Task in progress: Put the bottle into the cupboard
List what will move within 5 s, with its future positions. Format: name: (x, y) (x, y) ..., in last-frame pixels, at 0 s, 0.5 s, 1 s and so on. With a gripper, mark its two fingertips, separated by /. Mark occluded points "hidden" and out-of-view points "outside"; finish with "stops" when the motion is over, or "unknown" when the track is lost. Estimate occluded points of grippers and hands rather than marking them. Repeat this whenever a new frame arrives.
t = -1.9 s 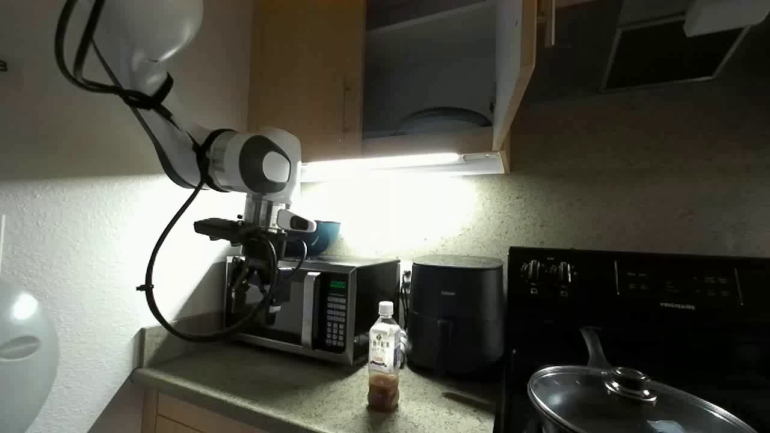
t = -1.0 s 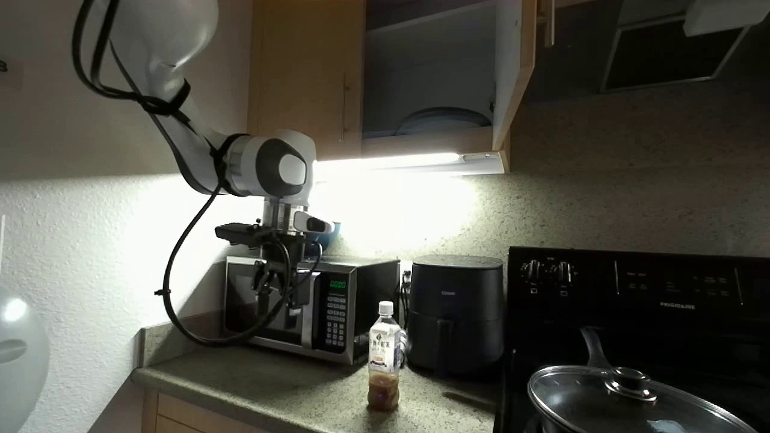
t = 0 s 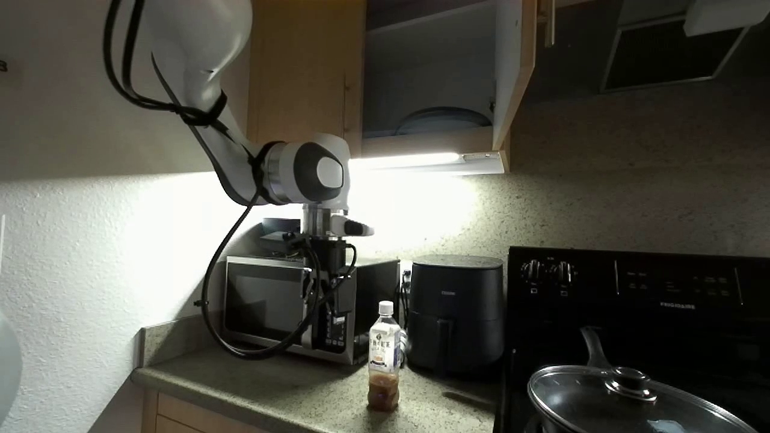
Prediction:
black robot gripper: (331, 339)/(306, 333) (342, 334)/(317, 328) (353, 329)/(329, 323) (364, 323)/(340, 319) (375, 320)/(350, 316) (389, 323)/(363, 320) (402, 318)/(377, 316) (408, 308)/(383, 306) (401, 325)/(376, 322) (399, 336)/(373, 333) (402, 334)/(376, 331)

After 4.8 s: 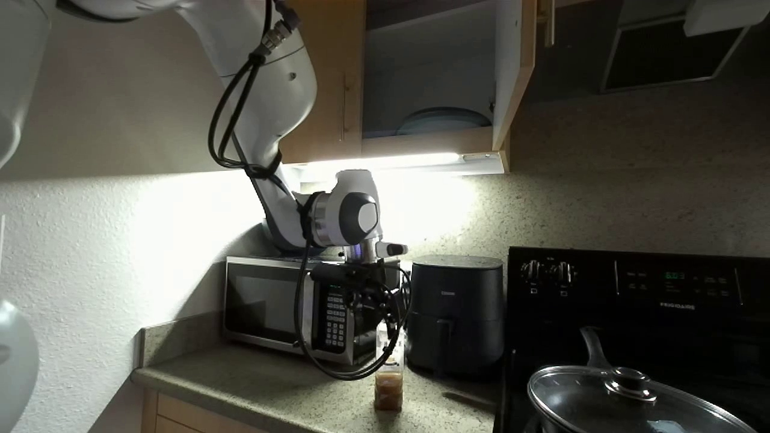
plastic bottle with brown drink: (390, 360) (389, 360) (381, 356) (377, 352) (378, 351) (379, 353) (382, 353) (386, 352) (393, 352) (400, 352) (405, 343)
black robot gripper: (399, 336)/(374, 333) (405, 331)/(379, 328) (396, 336)/(368, 333) (390, 344)/(361, 340) (393, 344)/(364, 341) (395, 342)/(366, 339) (399, 337)/(371, 334) (402, 329)/(377, 327) (410, 328)/(384, 326) (417, 326)/(391, 323) (421, 317)/(396, 315)

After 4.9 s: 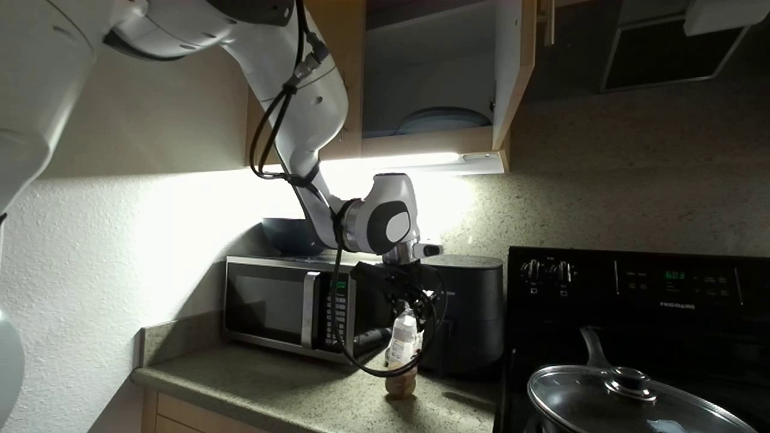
plastic bottle with brown drink: (404, 350) (414, 297) (423, 244) (433, 189) (448, 114) (451, 108) (462, 76) (470, 50) (443, 75) (414, 99) (417, 111)
black robot gripper: (420, 324)/(395, 321) (428, 276)/(405, 274) (437, 228)/(415, 226) (446, 177)/(426, 176) (460, 105)/(438, 107) (461, 100)/(441, 101) (472, 62)/(451, 65) (479, 33)/(459, 36) (452, 63)/(433, 65) (424, 93)/(407, 94) (426, 104)/(410, 105)

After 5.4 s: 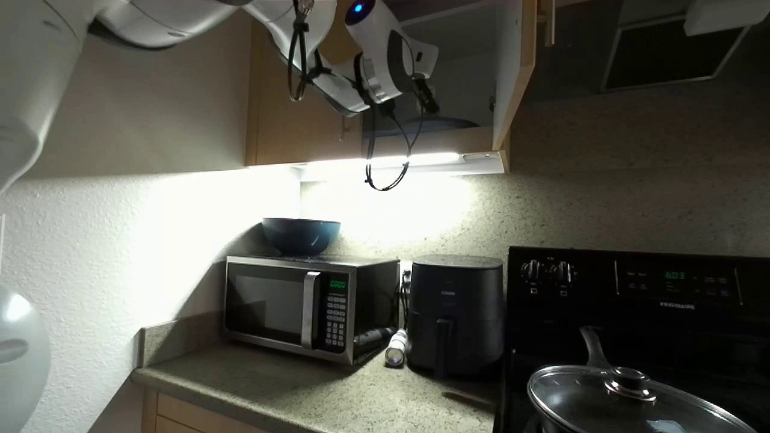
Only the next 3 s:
black robot gripper: (434, 112)/(419, 113) (436, 116)/(419, 116) (439, 108)/(419, 109) (448, 95)/(428, 97) (461, 80)/(441, 83) (498, 46)/(476, 49) (492, 49)/(471, 51)

